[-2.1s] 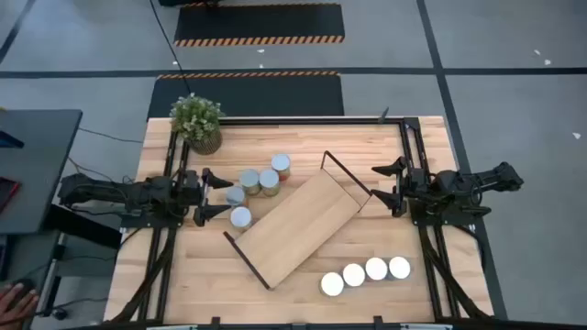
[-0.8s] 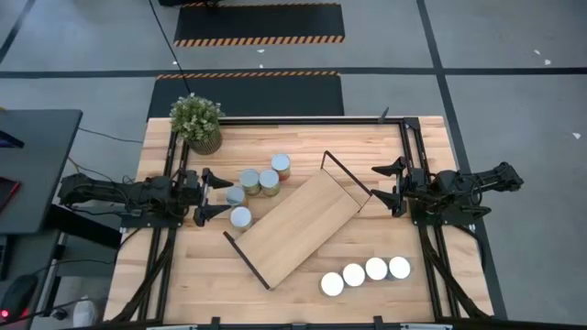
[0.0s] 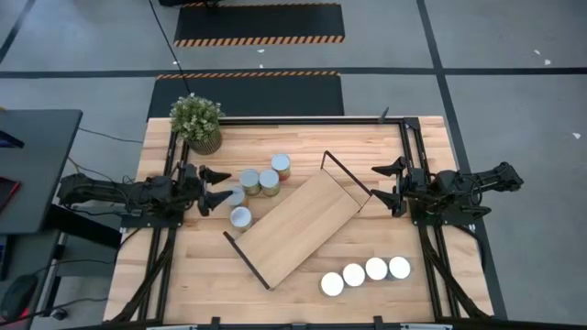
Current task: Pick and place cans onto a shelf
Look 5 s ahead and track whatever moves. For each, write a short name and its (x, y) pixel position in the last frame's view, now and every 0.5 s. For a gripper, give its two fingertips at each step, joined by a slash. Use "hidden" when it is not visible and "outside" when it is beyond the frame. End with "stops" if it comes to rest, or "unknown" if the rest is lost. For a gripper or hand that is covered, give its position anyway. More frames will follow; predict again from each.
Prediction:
robot's left gripper: (231, 176)/(233, 192) (234, 172)/(237, 190) (252, 158)/(262, 173) (272, 151)/(282, 167) (269, 150)/(283, 161) (270, 151)/(284, 164) (277, 152)/(289, 167) (277, 151)/(288, 168) (276, 157)/(284, 176) (276, 155)/(283, 176) (263, 165)/(268, 187)

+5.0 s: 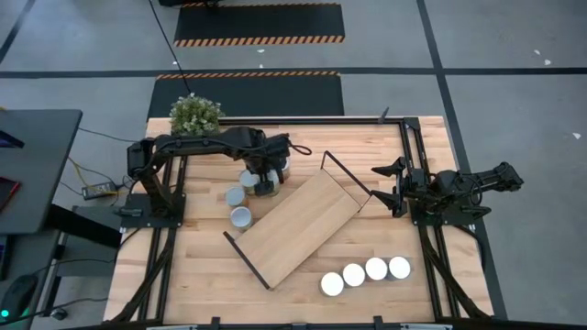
green-labelled can: (270, 182) (270, 182) (270, 182) (270, 182) (270, 182) (270, 182) (271, 179) (283, 173) (304, 185) (307, 191) (305, 195)
robot's left gripper: (263, 165)/(268, 187) (264, 166)/(269, 188) (260, 167)/(264, 188) (261, 166)/(265, 188) (262, 170)/(266, 191) (265, 171)/(270, 192) (263, 173)/(267, 190) (277, 165)/(283, 182) (296, 174)/(305, 191) (298, 187)/(306, 204) (298, 189)/(303, 208)

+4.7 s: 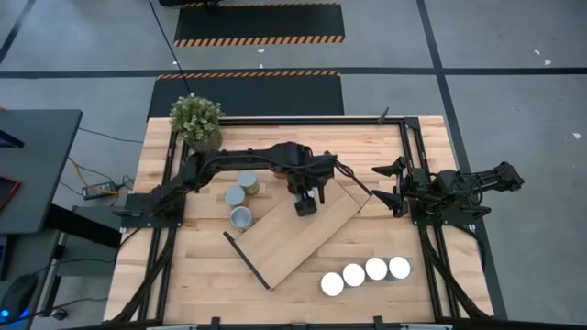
robot's left gripper: (299, 190)/(305, 208) (298, 188)/(304, 208) (300, 188)/(304, 208) (302, 188)/(305, 208) (302, 181)/(304, 204) (307, 180)/(309, 204) (309, 180)/(313, 204) (319, 179)/(319, 203) (323, 182)/(320, 206) (338, 182)/(336, 209) (330, 187)/(329, 215)

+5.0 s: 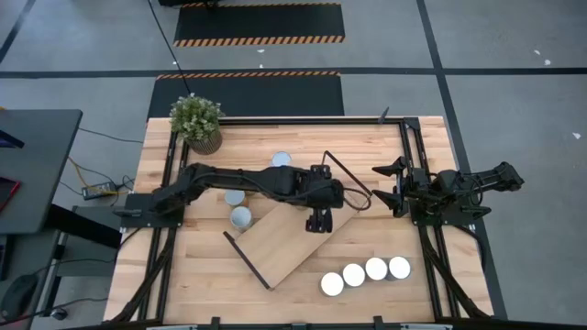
green-labelled can: hidden hidden (303, 196) (303, 196) (303, 196) (303, 196) hidden hidden (312, 184) (313, 184) hidden
robot's left gripper: (330, 187)/(329, 215) (324, 204)/(323, 231) (320, 195)/(324, 224) (300, 183)/(308, 211) (276, 175)/(285, 203) (261, 173)/(270, 200) (245, 173)/(252, 200) stops
robot's right gripper: (371, 190)/(371, 168) (371, 189)/(371, 168) (375, 185)/(375, 163) (360, 185)/(363, 161) (330, 185)/(334, 160) (298, 191)/(303, 167) (284, 204)/(287, 180) (293, 201)/(295, 178) (315, 192)/(319, 170) (294, 188)/(298, 165) (301, 179)/(304, 157)

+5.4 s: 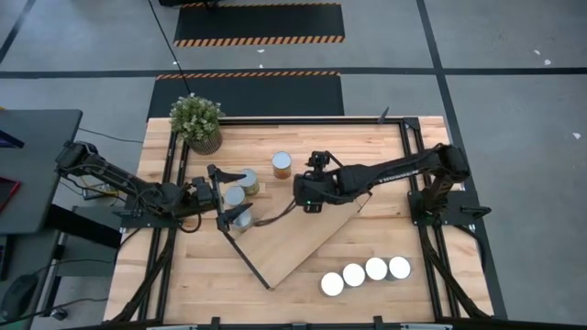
robot's right gripper: (302, 188)/(306, 165) (305, 252)/(303, 226) (311, 279)/(312, 254) (315, 288)/(319, 263) (325, 293)/(329, 268) (329, 295)/(331, 272) (324, 287)/(324, 264) (326, 255)/(321, 233) (337, 231)/(331, 210) (342, 218)/(336, 198) (342, 213)/(333, 190)

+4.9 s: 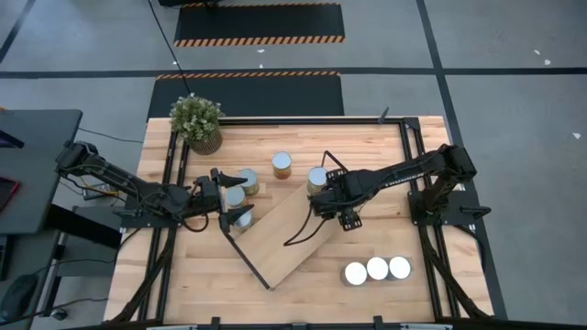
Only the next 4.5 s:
robot's right gripper: (341, 213)/(334, 190) (338, 213)/(328, 190) (328, 223)/(322, 199) (325, 256)/(327, 229) (354, 266)/(358, 240) (392, 273)/(396, 247) (413, 272)/(419, 249) (413, 283)/(417, 257) (399, 279)/(402, 253) (394, 276)/(395, 253)

